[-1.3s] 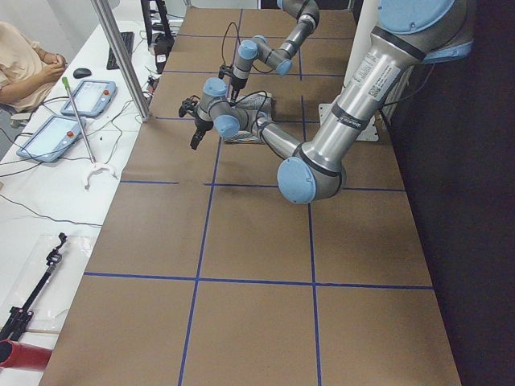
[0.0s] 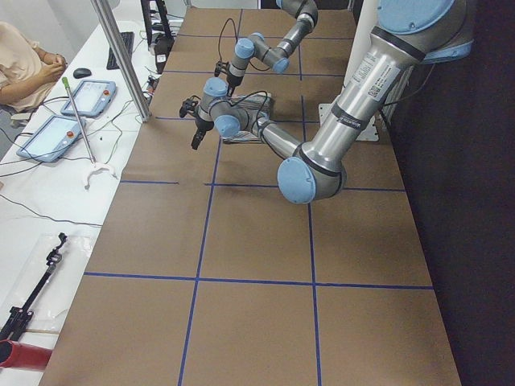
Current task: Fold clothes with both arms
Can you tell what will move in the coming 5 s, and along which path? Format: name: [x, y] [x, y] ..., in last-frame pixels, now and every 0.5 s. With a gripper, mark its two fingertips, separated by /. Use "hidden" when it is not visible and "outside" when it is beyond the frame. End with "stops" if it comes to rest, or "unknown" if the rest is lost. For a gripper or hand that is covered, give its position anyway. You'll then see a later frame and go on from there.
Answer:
robot's left gripper: [195, 149]/[203, 135] [196, 145]/[204, 131] [198, 144]/[208, 131] [187, 181]/[203, 166] [190, 238]/[204, 217] [203, 278]/[214, 251] [214, 283]/[221, 254] [212, 277]/[219, 248] [210, 275]/[218, 246] [212, 276]/[219, 247] [212, 283]/[220, 254]
robot's right gripper: [228, 102]/[228, 101] [222, 97]/[224, 90] [227, 62]/[228, 52] [241, 27]/[238, 19] [253, 19]/[252, 11] [263, 12]/[260, 5] [267, 10]/[265, 3] [268, 9]/[266, 2] stops

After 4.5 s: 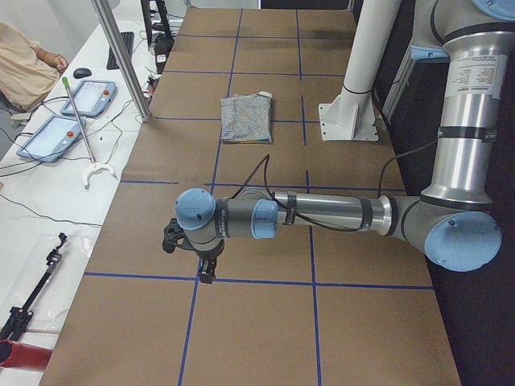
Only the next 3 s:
robot's left gripper: [212, 276]/[219, 247] [212, 283]/[220, 254] [211, 286]/[219, 257] stops

